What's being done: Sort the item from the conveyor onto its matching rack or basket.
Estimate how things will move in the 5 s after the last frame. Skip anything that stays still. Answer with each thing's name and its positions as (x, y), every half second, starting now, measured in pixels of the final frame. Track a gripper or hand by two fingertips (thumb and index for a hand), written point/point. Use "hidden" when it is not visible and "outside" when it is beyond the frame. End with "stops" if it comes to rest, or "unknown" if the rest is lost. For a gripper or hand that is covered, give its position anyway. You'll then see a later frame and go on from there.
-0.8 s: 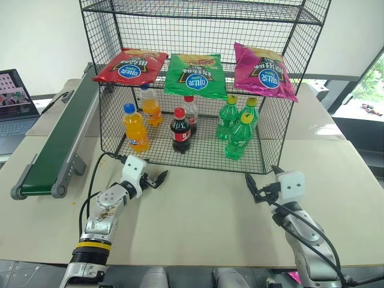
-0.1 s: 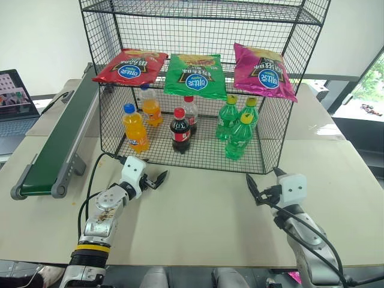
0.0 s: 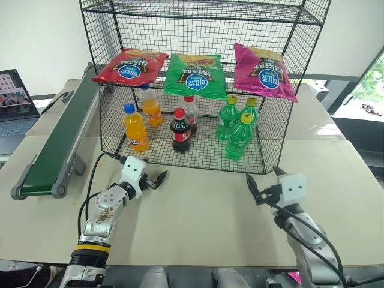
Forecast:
red chip bag: (132, 67) (103, 54) (94, 65) (86, 77) (73, 91) (65, 107) (57, 125) (44, 150) (31, 175) (29, 170) (45, 124)
left gripper: (167, 170)/(148, 160) (168, 167)/(149, 156) (163, 167)/(143, 157) (157, 167)/(136, 158) (106, 176)/(93, 173) (36, 181)/(37, 192) (4, 183)/(15, 203) (6, 185)/(16, 205) (7, 192)/(13, 204) (18, 169)/(20, 176) (55, 113)/(56, 121)
right gripper: (247, 173)/(273, 167) (245, 170)/(272, 163) (245, 171)/(271, 163) (244, 171)/(270, 163) (222, 169)/(240, 148) (196, 177)/(204, 141) (187, 184)/(190, 142) (185, 184)/(187, 140) (182, 178)/(185, 135) (185, 163)/(192, 124) (193, 135)/(212, 107)
human hand: outside (70, 36)/(88, 53) (68, 56)/(79, 71) (66, 77)/(70, 89) outside outside outside outside outside outside outside

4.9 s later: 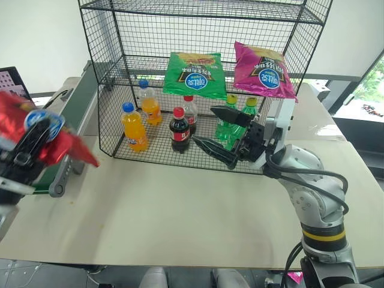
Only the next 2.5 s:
red chip bag: (36, 130) (82, 102) (128, 73) (135, 65) (132, 65) (131, 65)
left gripper: (48, 118)/(49, 126) (84, 94)/(84, 102) (119, 71)/(119, 77) (126, 61)/(126, 68) (117, 72)/(119, 80) (132, 125)/(118, 124)
right gripper: (192, 136)/(210, 108) (198, 128)/(221, 102) (205, 120)/(232, 96) (204, 114)/(234, 88) (206, 125)/(234, 100) (221, 153)/(247, 138)

